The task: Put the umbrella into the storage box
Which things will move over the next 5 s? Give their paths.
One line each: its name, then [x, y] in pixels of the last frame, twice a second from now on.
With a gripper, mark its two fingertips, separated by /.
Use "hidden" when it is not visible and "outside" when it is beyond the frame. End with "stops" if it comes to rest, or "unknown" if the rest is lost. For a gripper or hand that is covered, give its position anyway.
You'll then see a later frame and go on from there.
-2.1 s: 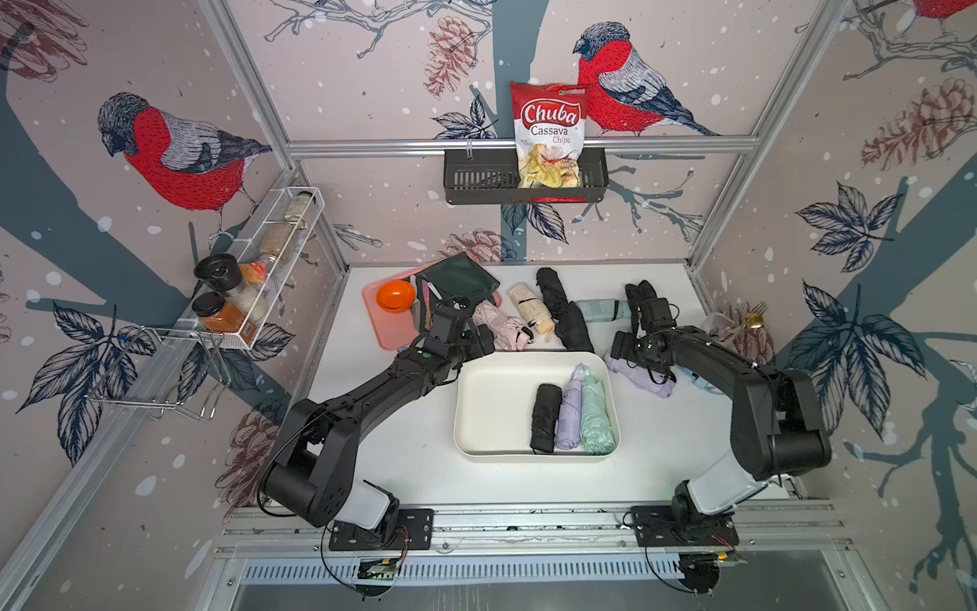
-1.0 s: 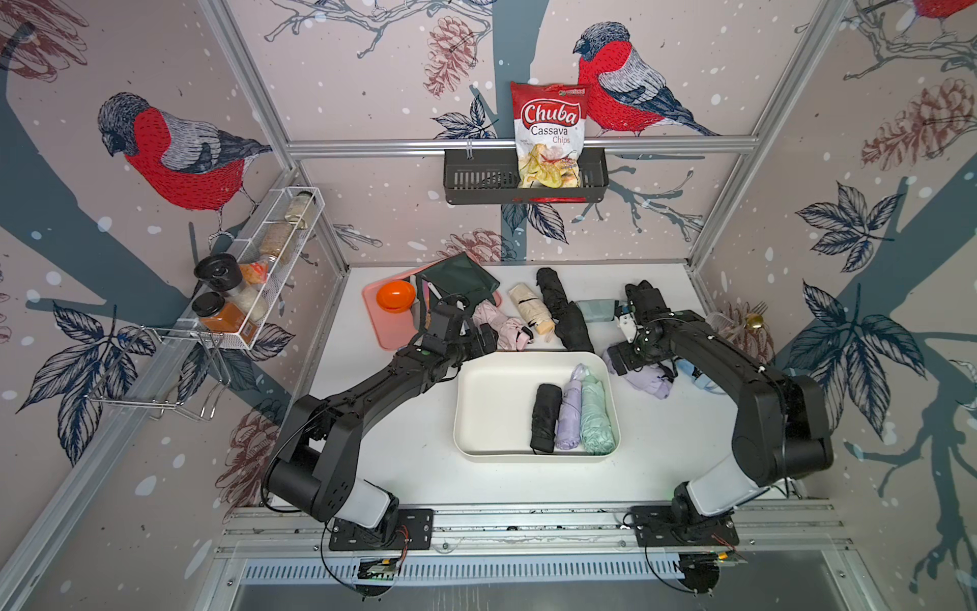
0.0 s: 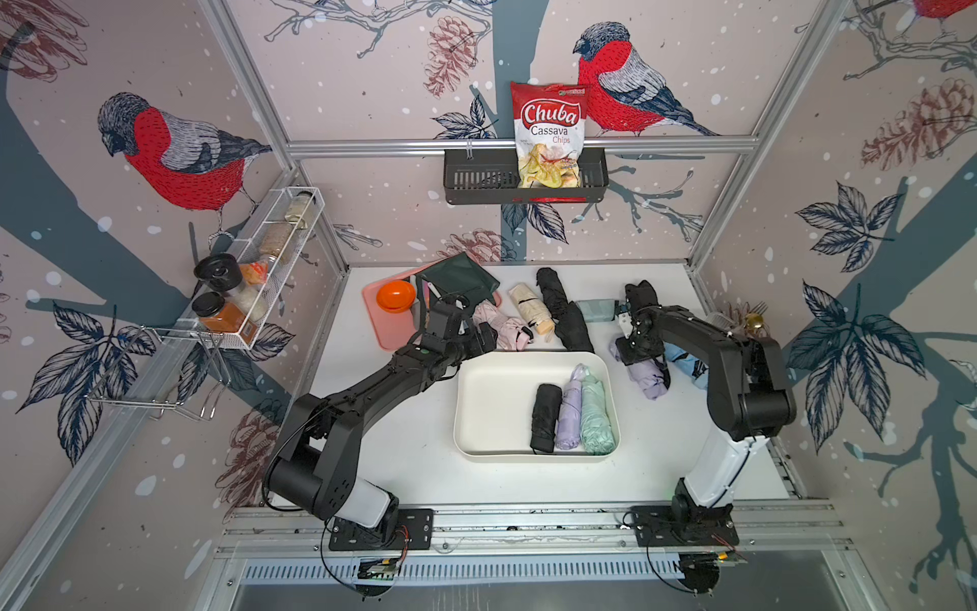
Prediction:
lavender folded umbrella: [640, 367] [635, 352] [630, 337] [588, 355] [545, 386] [531, 397] [521, 404] stops
robot's right gripper: [621, 360]/[638, 355] [622, 339]/[633, 337] [628, 310]/[641, 311] [580, 339]/[591, 343] [541, 367]/[552, 371] [523, 373]/[534, 375] [514, 388]/[527, 389] [508, 393]/[533, 395] [506, 374]/[538, 377] [540, 333]/[579, 337] [632, 324]/[672, 335]

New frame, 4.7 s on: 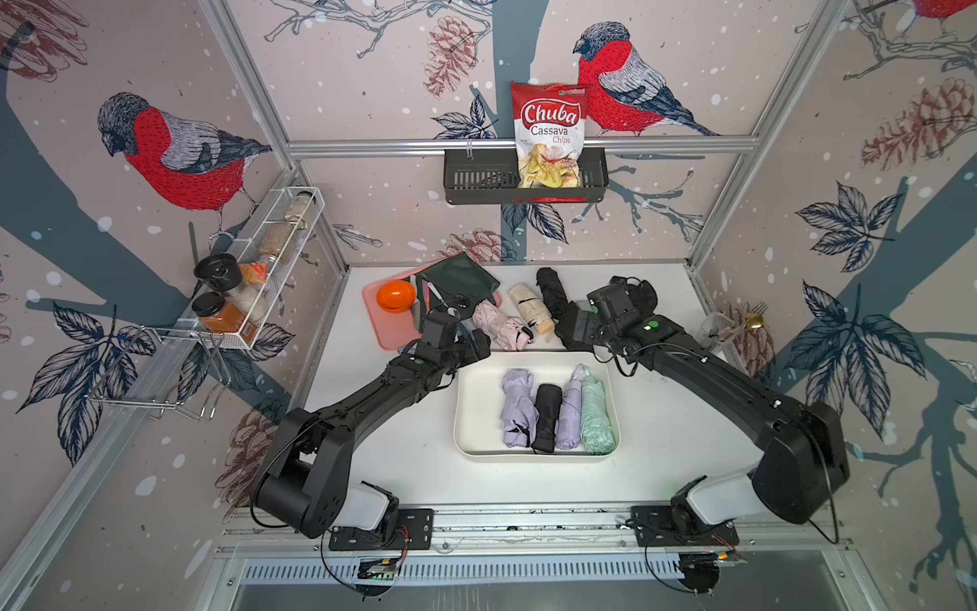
light blue folded umbrella with strap: [682, 356] [682, 356] [682, 356] [682, 356] [676, 358] [658, 361] [653, 362] [652, 362] [655, 353] [649, 333] [560, 350]
robot's right gripper: [580, 323]/[620, 329] [656, 329]/[697, 342] [666, 330]/[706, 344] [660, 330]/[698, 341] [654, 337]/[688, 349] [634, 343]/[666, 354] [633, 346]/[669, 353] [632, 358]/[657, 361] [648, 349]/[660, 351] [641, 322]/[655, 328] [552, 339]/[564, 342]

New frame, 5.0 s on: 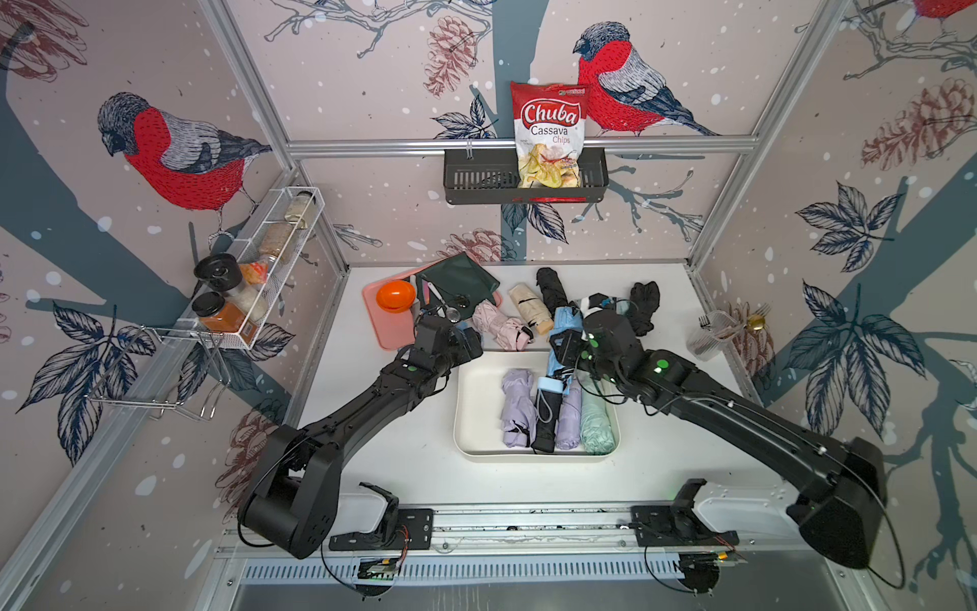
light blue folded umbrella with strap: [560, 350] [535, 369] [510, 389] [492, 401] stops
robot's left gripper: [447, 348]/[478, 336] [432, 359]/[463, 343] [430, 363]/[461, 346] [435, 363]/[465, 347] [437, 363]/[468, 347] [428, 342]/[459, 330] [419, 319]/[445, 324] [418, 334]/[444, 346] [437, 330]/[461, 349] [443, 332]/[465, 353] [445, 338]/[464, 354]
robot's right gripper: [552, 339]/[564, 342] [484, 356]/[496, 357] [480, 390]/[493, 389] [482, 395]/[499, 396] [476, 390]/[503, 391] [482, 359]/[514, 358] [557, 330]/[595, 339] [604, 322]/[641, 339] stops

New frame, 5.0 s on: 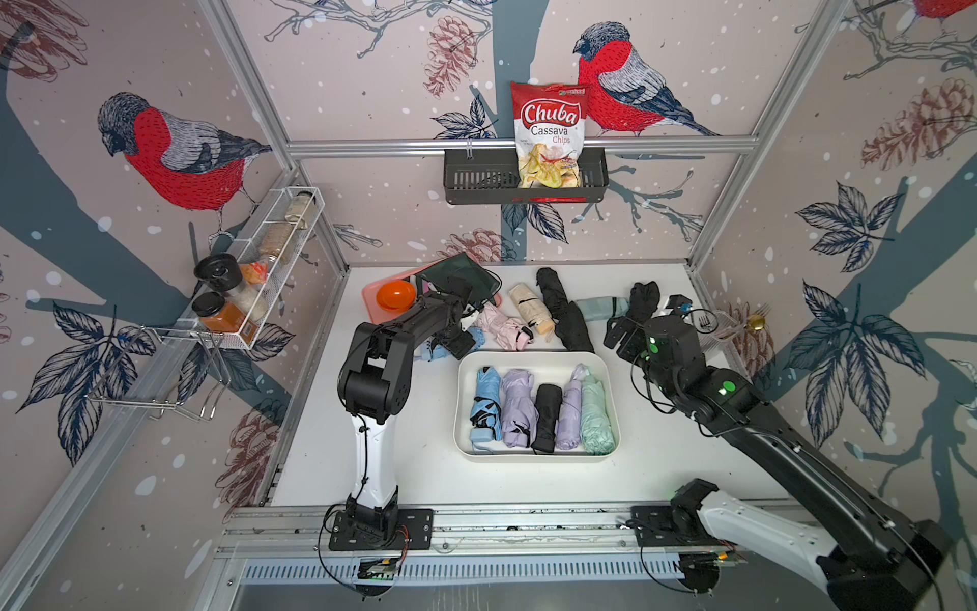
light blue folded umbrella: [452, 344] [449, 347] [448, 346] [451, 357] [454, 368] [458, 374] [465, 380] [472, 392] [475, 398] stops
robot's left gripper: [445, 338]/[464, 354] [452, 347]/[456, 350] [437, 331]/[446, 334] [432, 342]/[442, 341] [452, 366]/[461, 364] [453, 373]/[462, 370] [462, 379]/[471, 376] [468, 392]/[477, 390] [468, 400]/[486, 396] [462, 389]/[478, 386] [472, 399]/[478, 398]
robot's right gripper: [610, 320]/[647, 339] [604, 324]/[642, 341] [583, 339]/[623, 349] [513, 372]/[536, 369] [484, 388]/[501, 385] [483, 393]/[497, 391] [498, 392]/[499, 392] stops

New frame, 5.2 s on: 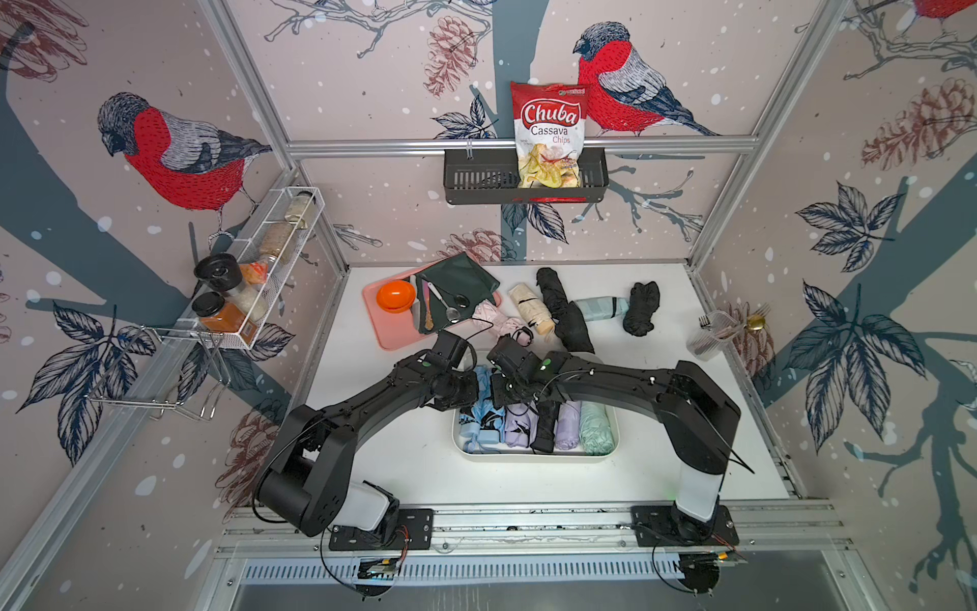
pink folded umbrella: [502, 325] [502, 325] [502, 325] [502, 325] [503, 325] [504, 325] [501, 317] [492, 328] [484, 349] [479, 373] [474, 397]
robot's left gripper: [472, 400]/[477, 399] [465, 382]/[481, 379] [453, 333]/[488, 324] [475, 326]/[504, 311] [485, 331]/[512, 314] [488, 331]/[510, 318] [493, 314]/[501, 310] [495, 299]/[506, 298] [476, 355]/[487, 356] [475, 382]/[487, 383] [465, 387]/[476, 388]
robot's right gripper: [496, 393]/[497, 393] [486, 381]/[499, 379] [536, 336]/[566, 337] [587, 313]/[624, 322] [590, 317]/[625, 325] [585, 321]/[619, 329] [586, 319]/[619, 327] [592, 314]/[627, 324] [589, 318]/[623, 330] [590, 324]/[624, 335] [589, 327]/[623, 338]

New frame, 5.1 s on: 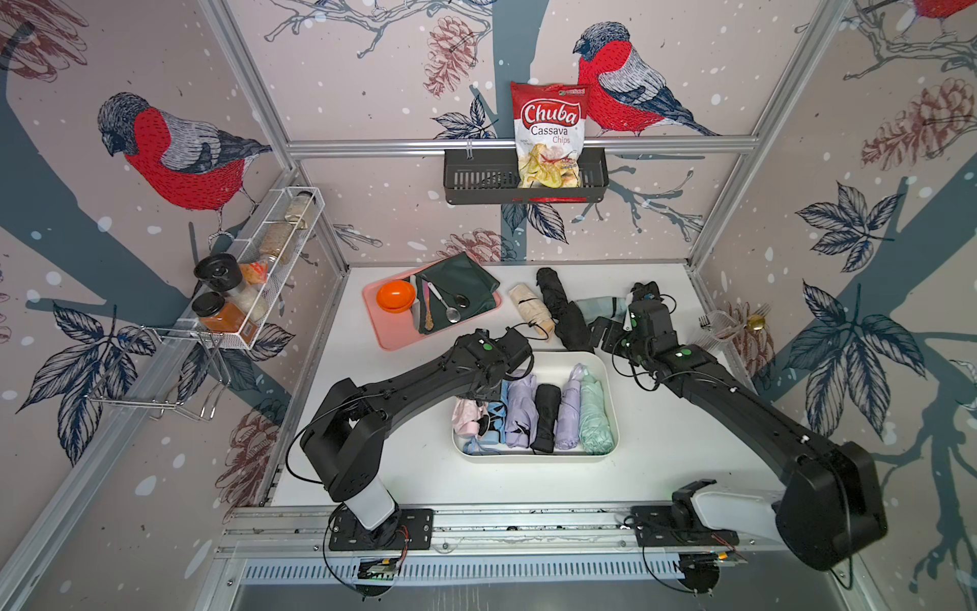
beige folded umbrella: [531, 309] [531, 309] [531, 309] [531, 309] [531, 309] [531, 309] [531, 309] [530, 307] [522, 294] [519, 300] [516, 335]
robot's left gripper: [465, 387]/[476, 388] [461, 394]/[490, 399] [470, 380]/[499, 383] [474, 387]/[489, 388] [475, 390]/[483, 391] [462, 385]/[489, 387] [454, 369]/[490, 367] [433, 359]/[469, 347] [422, 360]/[456, 343] [427, 358]/[460, 341] [430, 360]/[463, 344]
robot's right gripper: [588, 327]/[622, 338] [588, 327]/[622, 338] [583, 325]/[617, 335] [565, 326]/[600, 332] [534, 317]/[562, 313] [521, 309]/[547, 302] [518, 309]/[542, 300] [519, 311]/[531, 306] [518, 292]/[525, 290] [515, 296]/[525, 295] [513, 354]/[523, 354]

